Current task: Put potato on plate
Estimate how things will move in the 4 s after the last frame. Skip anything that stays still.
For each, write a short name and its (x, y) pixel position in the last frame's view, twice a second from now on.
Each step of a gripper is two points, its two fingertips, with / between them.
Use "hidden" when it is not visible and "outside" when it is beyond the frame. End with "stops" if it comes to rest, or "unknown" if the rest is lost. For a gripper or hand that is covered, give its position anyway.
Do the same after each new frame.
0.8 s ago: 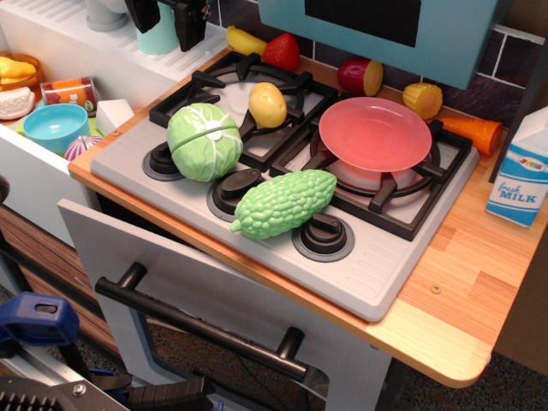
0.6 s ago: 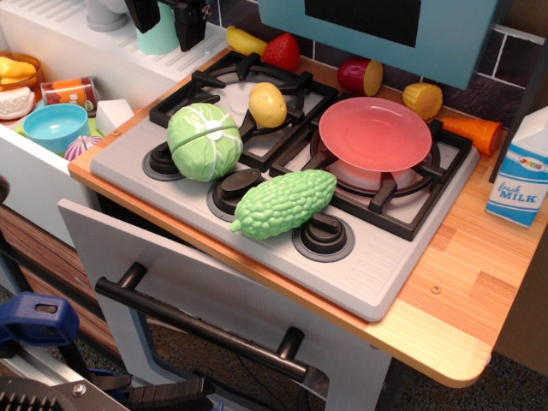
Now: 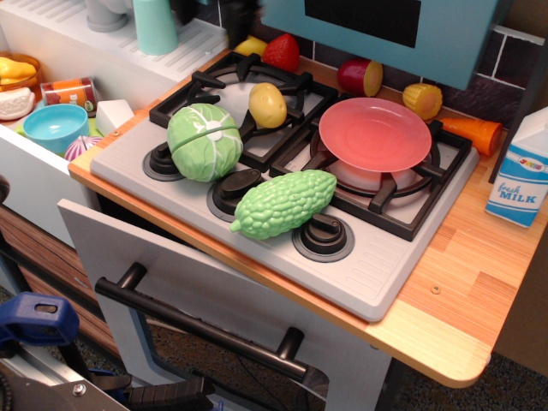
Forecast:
yellow toy potato: (267, 104) (267, 104) (267, 104) (267, 104) (265, 104) (299, 93) (365, 79) (375, 97) (369, 116)
black robot gripper: (182, 24)/(233, 46) (214, 44)/(267, 63) (237, 67)/(290, 85) (242, 95)/(294, 112) (243, 114)/(288, 123) (277, 100)/(319, 114) (339, 85)/(385, 102) (347, 105)/(396, 120) (333, 110)/(392, 126)

